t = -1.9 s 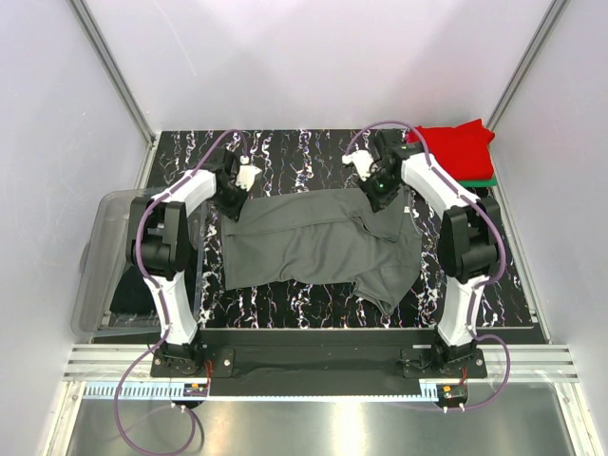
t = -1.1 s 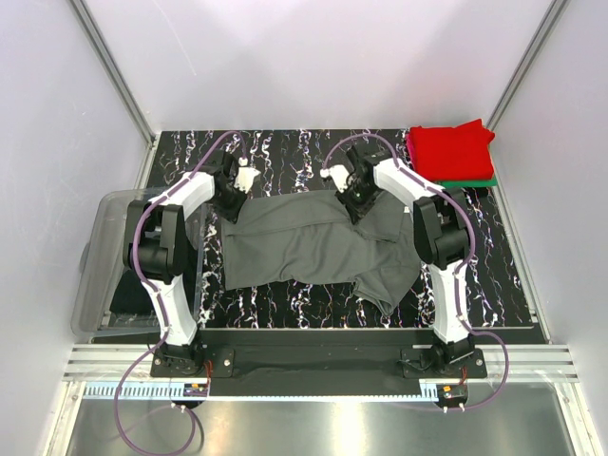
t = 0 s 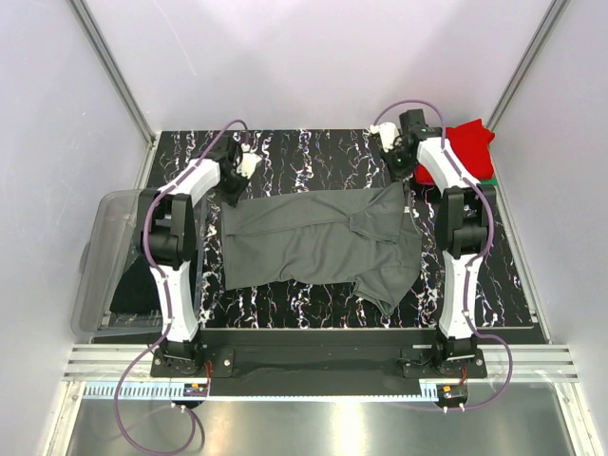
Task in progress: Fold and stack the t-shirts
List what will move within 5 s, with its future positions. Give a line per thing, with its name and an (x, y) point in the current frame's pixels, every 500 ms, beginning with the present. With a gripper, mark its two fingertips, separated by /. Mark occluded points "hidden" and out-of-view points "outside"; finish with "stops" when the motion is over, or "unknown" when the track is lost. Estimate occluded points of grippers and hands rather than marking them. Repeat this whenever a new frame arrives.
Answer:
grey t-shirt: (329, 241) (329, 241) (327, 226) (328, 218) stops
robot's left gripper: (235, 206)/(235, 206) (232, 209)/(232, 209) (235, 190)/(235, 190) (236, 179)/(238, 181) (229, 182)/(234, 186) (281, 205)/(285, 209) (325, 246)/(331, 253) (344, 255)/(347, 259) (347, 264)/(351, 270) (348, 265)/(350, 268) (345, 268)/(345, 268)
robot's right gripper: (392, 181)/(392, 181) (397, 192)/(397, 192) (404, 185)/(404, 185) (403, 179)/(405, 178) (409, 219)/(413, 212) (392, 252)/(395, 246) (390, 249)/(393, 244) (396, 243)/(400, 239) stops

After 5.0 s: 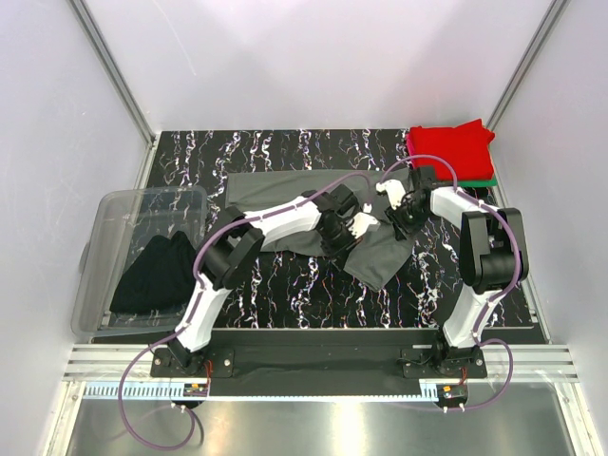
grey t-shirt: (328, 218) (328, 218) (328, 218) (327, 212) (326, 208) stops
robot's left gripper: (343, 269)/(343, 269) (333, 249)/(336, 254) (262, 212)/(266, 215) (253, 208)/(256, 211) (251, 195)/(254, 197) (233, 178)/(248, 189) (236, 221)/(248, 229) (234, 222)/(247, 230) (233, 221)/(246, 229) (227, 234)/(234, 244) (227, 238)/(234, 249)
robot's right gripper: (398, 239)/(402, 235) (399, 236)/(402, 233) (400, 207)/(404, 203) (394, 199)/(398, 196) (393, 191)/(397, 189) (400, 225)/(403, 218) (376, 272)/(376, 263) (373, 277)/(372, 268) (372, 278)/(371, 272) (375, 275)/(375, 275) (378, 279)/(378, 279)

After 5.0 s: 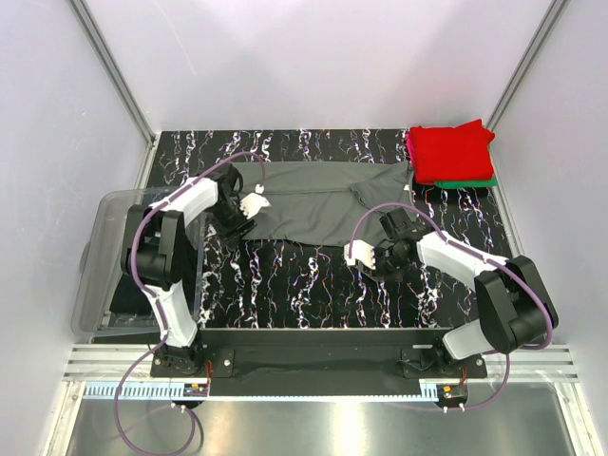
grey t-shirt: (325, 207) (325, 207) (326, 208) (324, 203) (322, 197) (321, 193) (322, 189) stops
robot's left gripper: (227, 238)/(234, 249) (227, 233)/(232, 243) (228, 238)/(228, 238) (226, 230)/(226, 230) (227, 212)/(227, 212) (228, 203)/(228, 203) (232, 192)/(232, 192) (223, 177)/(231, 186) (238, 189)/(238, 189) (241, 199)/(241, 200) (237, 195)/(238, 196)
robot's right gripper: (378, 279)/(378, 279) (378, 279)/(378, 279) (380, 279)/(380, 279) (390, 231)/(390, 231) (400, 191)/(400, 191) (394, 169)/(394, 169) (386, 155)/(386, 155) (384, 148)/(387, 144) (386, 170)/(389, 166) (383, 179)/(385, 176) (382, 181)/(385, 178)

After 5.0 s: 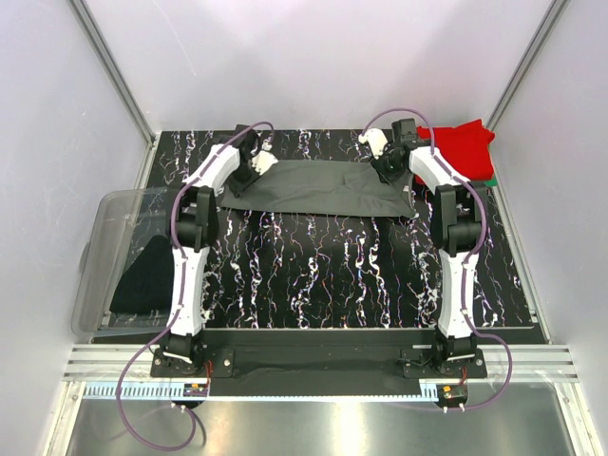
grey t-shirt: (319, 188) (319, 188) (320, 189) (321, 189) (320, 191) (316, 205) (313, 221) (313, 226) (319, 226) stops
robot's left gripper: (237, 195)/(238, 196) (233, 211)/(234, 212) (244, 221)/(248, 225) (243, 226)/(248, 235) (240, 225)/(244, 233) (248, 255)/(248, 255) (277, 292)/(277, 292) (299, 299)/(299, 299) (338, 286)/(341, 294) (327, 281)/(329, 287) (327, 293)/(329, 298)
robot's right gripper: (382, 181)/(385, 178) (382, 178)/(384, 175) (379, 164)/(382, 161) (382, 156)/(385, 152) (381, 162)/(384, 159) (380, 178)/(383, 175) (375, 184)/(378, 181) (358, 176)/(361, 173) (354, 170)/(357, 166) (359, 159)/(363, 155) (363, 182)/(366, 179)

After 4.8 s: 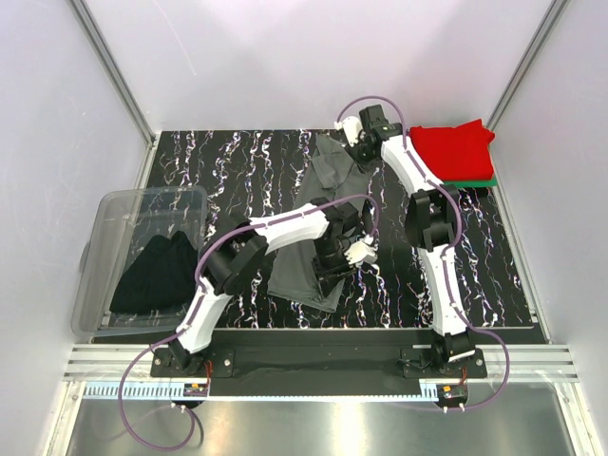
grey t-shirt: (321, 226) (327, 225) (331, 224) (332, 224) (332, 224) (332, 224) (332, 224) (332, 224) (332, 212) (333, 199) (333, 193)
robot's left gripper: (324, 291)/(326, 297) (337, 295)/(339, 300) (350, 287)/(353, 293) (302, 212)/(314, 222) (274, 284)/(290, 276) (287, 296)/(300, 291) (288, 297)/(302, 291) (293, 297)/(303, 293) (300, 290)/(300, 290) (302, 238)/(302, 238) (302, 210)/(302, 210)
robot's right gripper: (362, 172)/(365, 169) (360, 177)/(363, 174) (357, 171)/(360, 168) (367, 182)/(373, 181) (365, 284)/(373, 289) (360, 298)/(368, 302) (362, 296)/(370, 299) (361, 293)/(366, 296) (364, 291)/(364, 291) (369, 246)/(369, 246) (366, 214)/(366, 214)

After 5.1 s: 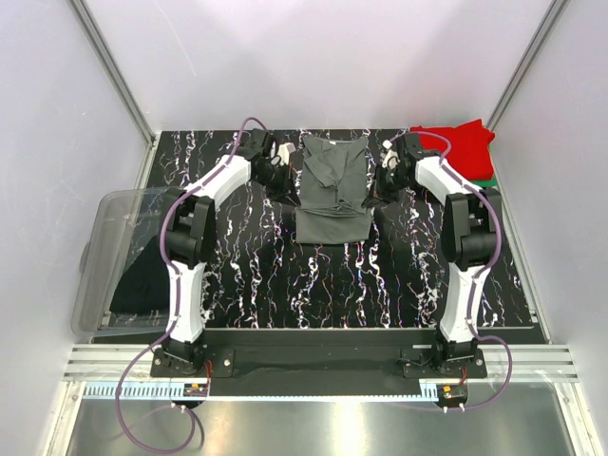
robot's left gripper: (300, 205)/(300, 205) (299, 189)/(303, 188) (285, 205)/(299, 201) (290, 233)/(303, 225) (298, 235)/(309, 229) (305, 234)/(305, 234) (306, 211)/(306, 211) (309, 212)/(309, 212) (309, 208)/(309, 208) (309, 209)/(309, 209) (312, 180)/(312, 180)
robot's right gripper: (364, 207)/(364, 207) (361, 194)/(365, 195) (374, 213)/(382, 215) (366, 237)/(373, 240) (362, 232)/(367, 235) (363, 233)/(363, 233) (366, 212)/(366, 212) (370, 219)/(370, 219) (376, 211)/(376, 211) (379, 210)/(379, 210) (376, 179)/(376, 179)

